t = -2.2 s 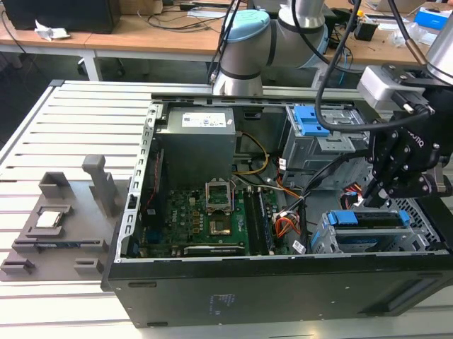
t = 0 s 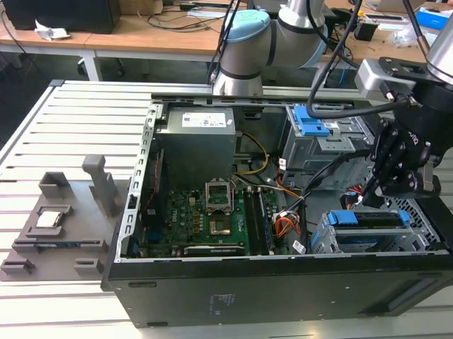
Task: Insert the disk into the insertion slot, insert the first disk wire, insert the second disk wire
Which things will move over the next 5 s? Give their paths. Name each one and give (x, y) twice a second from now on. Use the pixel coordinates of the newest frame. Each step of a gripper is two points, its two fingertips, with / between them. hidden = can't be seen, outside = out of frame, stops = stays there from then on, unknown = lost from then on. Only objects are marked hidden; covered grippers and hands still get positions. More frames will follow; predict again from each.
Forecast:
multicoloured disk power cable with black connector: (355, 195) (355, 195) (355, 195) (354, 195) (354, 195) (353, 195) (356, 195) (360, 195) (364, 194) stops
gripper: (372, 195)/(373, 199) (371, 195)/(372, 198) (371, 195)/(372, 198) (372, 196)/(374, 199) (373, 196)/(375, 200) (373, 197)/(376, 201) (375, 197)/(378, 200) (381, 197)/(384, 200) (391, 196)/(394, 200) stops

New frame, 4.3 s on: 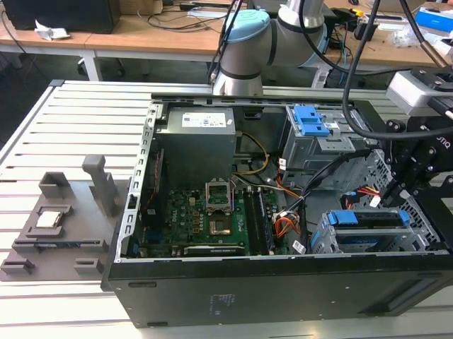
gripper: (391, 196)/(394, 200) (392, 197)/(395, 201) (393, 199)/(396, 203) (395, 199)/(398, 203) (396, 201)/(399, 204) (395, 202)/(398, 206) (390, 203)/(393, 206) (383, 203)/(386, 207) stops

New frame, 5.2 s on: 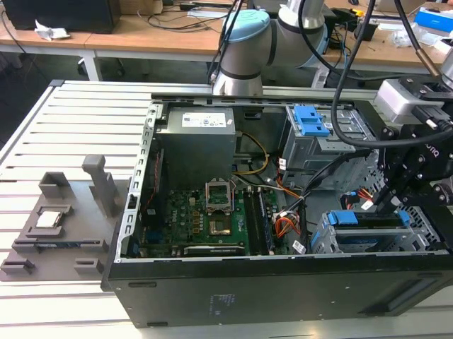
gripper: (384, 202)/(387, 206) (385, 203)/(387, 207) (385, 203)/(388, 207) (386, 204)/(389, 208) (385, 205)/(388, 209) (385, 206)/(387, 210) (382, 208)/(384, 212) (381, 209)/(383, 213) (380, 207)/(385, 215) (383, 203)/(388, 211) (388, 196)/(393, 204)

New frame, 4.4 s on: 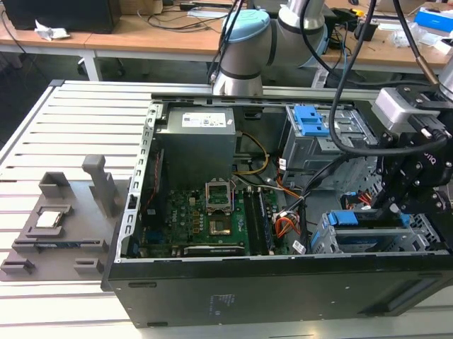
gripper: (382, 205)/(387, 213) (387, 197)/(393, 205) (391, 197)/(392, 199) (392, 195)/(392, 196) (393, 195)/(393, 195) (393, 194)/(394, 194) (393, 194)/(394, 194) (393, 194)/(394, 194) (391, 190)/(396, 198) (384, 185)/(389, 193) (375, 185)/(380, 193)

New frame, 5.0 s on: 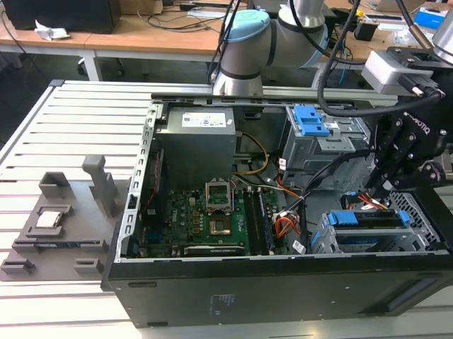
gripper: (375, 185)/(380, 193) (365, 185)/(370, 193) (358, 186)/(362, 194) (355, 189)/(359, 197) (351, 190)/(356, 197) (349, 189)/(354, 197) (348, 187)/(353, 195) (345, 188)/(351, 195) (344, 192)/(350, 200) (346, 197)/(352, 204) (347, 200)/(353, 208)

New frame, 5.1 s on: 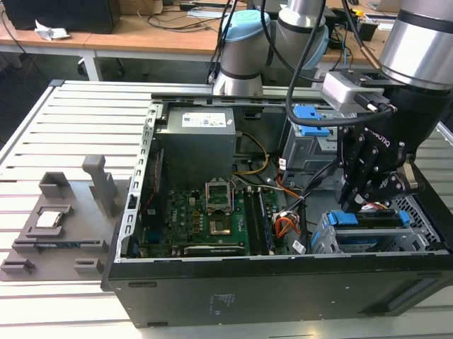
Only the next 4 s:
gripper: (347, 201)/(353, 208) (351, 201)/(357, 208) (353, 201)/(358, 208) (353, 201)/(359, 209) (356, 204)/(357, 206) (356, 204)/(358, 206) (353, 199)/(355, 201) (352, 196)/(354, 199) (355, 200)/(356, 202)

